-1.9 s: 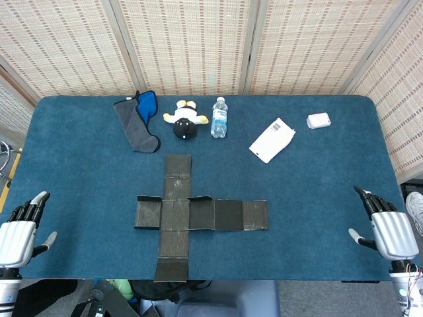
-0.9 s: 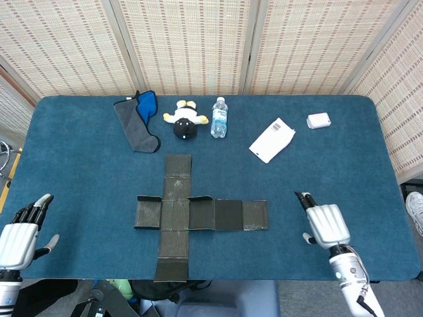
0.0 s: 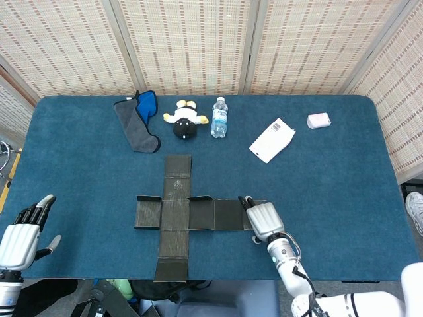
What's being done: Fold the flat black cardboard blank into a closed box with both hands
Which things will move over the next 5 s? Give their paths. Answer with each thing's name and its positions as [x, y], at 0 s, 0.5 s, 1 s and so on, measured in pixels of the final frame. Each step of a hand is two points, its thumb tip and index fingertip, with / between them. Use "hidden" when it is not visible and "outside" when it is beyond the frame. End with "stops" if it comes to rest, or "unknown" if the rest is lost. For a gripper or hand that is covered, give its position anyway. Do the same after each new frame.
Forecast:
left robot hand: [60, 236]/[55, 196] [59, 236]/[54, 196] [56, 235]/[52, 196] [55, 235]/[50, 195] [54, 235]/[49, 195] [55, 234]/[50, 194] [65, 226]/[61, 186] [90, 213]/[93, 174] [115, 210]/[125, 173] [124, 211]/[138, 176] [125, 211]/[140, 177]
right robot hand: [253, 238]/[239, 197] [238, 236]/[225, 196] [233, 235]/[220, 196] [231, 233]/[219, 196] [228, 230]/[217, 197] [224, 229]/[215, 197] [220, 229]/[208, 194] [220, 225]/[208, 190] [223, 223]/[210, 188] stops

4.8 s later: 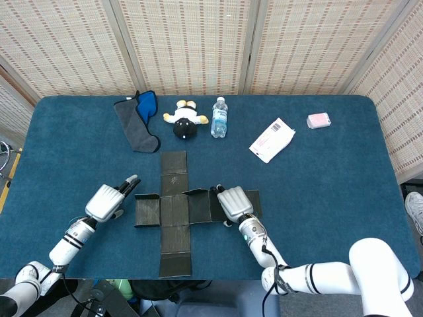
black cardboard box blank: [188, 211] [187, 210] [187, 210] [188, 209] [188, 209] [188, 210] [186, 212] [182, 213] stops
left robot hand: [123, 211]/[138, 176] [129, 212]/[144, 177] [131, 212]/[146, 177] [137, 216]/[153, 176] [145, 217]/[158, 173] [155, 219]/[160, 176] [157, 225]/[160, 182] [157, 229]/[159, 186] [158, 236]/[163, 193] [160, 239]/[165, 197] [161, 240]/[163, 200]
right robot hand: [225, 223]/[211, 188] [223, 222]/[210, 187] [223, 221]/[209, 187] [221, 220]/[207, 186] [221, 216]/[203, 183] [218, 212]/[194, 184] [208, 209]/[184, 187] [198, 211]/[173, 193] [192, 213]/[166, 196] [189, 214]/[163, 197] [186, 215]/[161, 198]

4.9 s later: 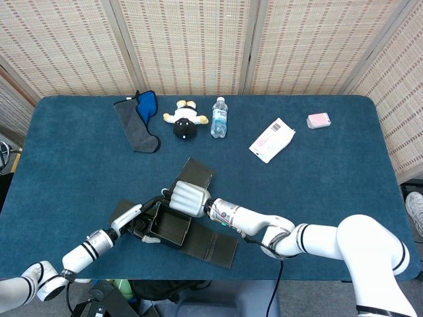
black cardboard box blank: [180, 217] [182, 214] [178, 215] [169, 203] [160, 185] [162, 180] [165, 180] [167, 184] [168, 188] [168, 192] [168, 194]
left robot hand: [161, 240]/[163, 199] [162, 240]/[163, 203] [162, 240]/[160, 206] [152, 230]/[149, 198] [141, 216]/[135, 185] [145, 212]/[140, 180] [150, 213]/[148, 181] [154, 217]/[153, 185] [158, 221]/[157, 188] [161, 224]/[160, 190] [161, 226]/[161, 191]
right robot hand: [186, 215]/[161, 197] [186, 215]/[160, 199] [188, 215]/[159, 196] [207, 208]/[172, 181] [234, 202]/[208, 168] [231, 201]/[210, 168] [215, 204]/[191, 170] [202, 205]/[178, 172] [194, 206]/[168, 176] [191, 210]/[163, 185] [186, 217]/[160, 197]

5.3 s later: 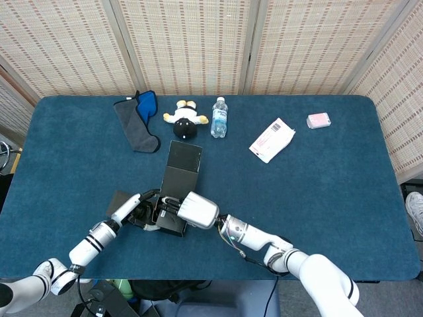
black cardboard box blank: [169, 195] [169, 195] [172, 193] [173, 192] [173, 192] [173, 192] [181, 192] [192, 191] [189, 189] [181, 188] [175, 191]
left robot hand: [160, 227]/[161, 192] [160, 228]/[161, 192] [160, 228]/[165, 190] [161, 227]/[166, 192] [162, 227]/[167, 193] [162, 227]/[167, 193] [164, 226]/[169, 194] [165, 226]/[172, 195] [164, 227]/[171, 197] [160, 230]/[165, 199] [155, 232]/[159, 201]
right robot hand: [183, 221]/[159, 205] [184, 223]/[163, 210] [185, 225]/[165, 215] [186, 227]/[169, 215] [186, 227]/[170, 216] [187, 227]/[172, 218] [190, 228]/[175, 218] [193, 228]/[177, 218] [191, 224]/[176, 214] [188, 219]/[173, 207] [186, 218]/[167, 206]

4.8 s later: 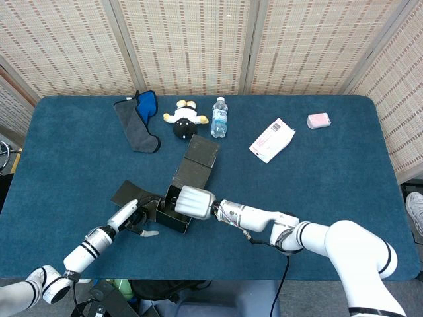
black cardboard box blank: [176, 190] [172, 192] [173, 192] [173, 192] [173, 192] [173, 192] [171, 189] [169, 184] [168, 183] [168, 179] [180, 166]
left robot hand: [159, 232]/[161, 201] [151, 232]/[155, 201] [146, 229]/[148, 193] [149, 228]/[151, 191] [146, 227]/[149, 189] [144, 226]/[145, 188] [140, 225]/[142, 187] [140, 226]/[141, 187] [140, 226]/[141, 187] [135, 221]/[134, 182] [118, 201]/[108, 162]
right robot hand: [186, 217]/[170, 205] [186, 220]/[163, 207] [202, 229]/[178, 199] [213, 239]/[210, 193] [198, 241]/[202, 197] [184, 239]/[197, 199] [178, 235]/[194, 197] [183, 225]/[194, 185] [184, 223]/[194, 187] [184, 219]/[194, 186] [193, 209]/[208, 176]

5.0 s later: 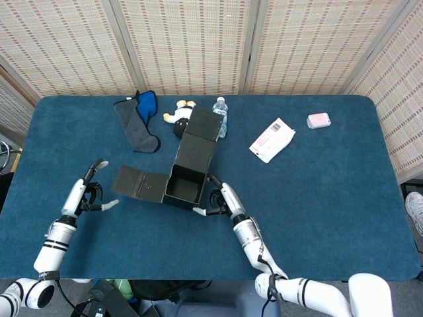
black cardboard box blank: [180, 166] [193, 159] [182, 166] [175, 171] [176, 172] [178, 173] [176, 178] [175, 180] stops
left robot hand: [118, 201]/[108, 162] [112, 197]/[96, 157] [132, 193]/[119, 145] [139, 192]/[124, 143] [136, 192]/[119, 142] [141, 190]/[123, 142] [145, 201]/[141, 157] [149, 206]/[150, 174] [152, 210]/[158, 186] [156, 213]/[165, 195] [157, 213]/[168, 198]
right robot hand: [193, 209]/[208, 176] [207, 199]/[223, 172] [198, 205]/[211, 178] [194, 211]/[205, 182] [191, 214]/[202, 183] [190, 216]/[199, 183] [190, 221]/[196, 187] [188, 223]/[194, 189] [188, 224]/[194, 190] stops

